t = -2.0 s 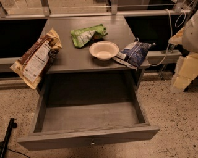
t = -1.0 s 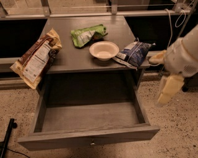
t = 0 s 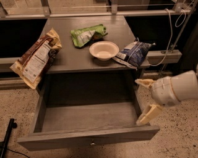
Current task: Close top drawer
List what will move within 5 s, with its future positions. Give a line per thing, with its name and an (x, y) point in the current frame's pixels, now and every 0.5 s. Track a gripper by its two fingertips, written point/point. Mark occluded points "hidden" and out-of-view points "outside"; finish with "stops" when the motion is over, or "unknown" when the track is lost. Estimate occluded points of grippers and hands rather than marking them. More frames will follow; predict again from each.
gray wooden top drawer: (89, 110) (89, 110) (89, 110) (89, 110) (89, 110) (89, 110) (89, 110) (89, 110) (89, 108) (89, 106) (89, 103)
robot gripper: (135, 81)/(137, 124) (125, 103)/(125, 121) (121, 117)/(121, 120) (119, 128)/(119, 130) (118, 131)/(118, 133) (124, 145)/(124, 148) (127, 150)/(127, 152) (121, 142)/(120, 144) (114, 135)/(113, 137) (114, 132)/(113, 135) (114, 128)/(114, 130)

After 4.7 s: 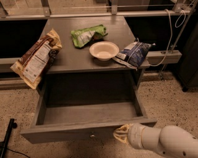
gray wooden top drawer: (89, 106) (89, 101) (89, 97) (89, 93) (89, 92) (89, 91) (89, 90) (89, 88) (88, 86) (88, 84) (88, 83)
robot gripper: (114, 132)/(114, 134) (115, 125)/(114, 128) (115, 119)/(114, 121) (115, 114)/(114, 117) (113, 113)/(112, 115) (108, 112)/(108, 115) (101, 112)/(100, 114) (95, 111)/(94, 113) (92, 108)/(91, 110) (91, 106)/(90, 109) (92, 106)/(92, 108)

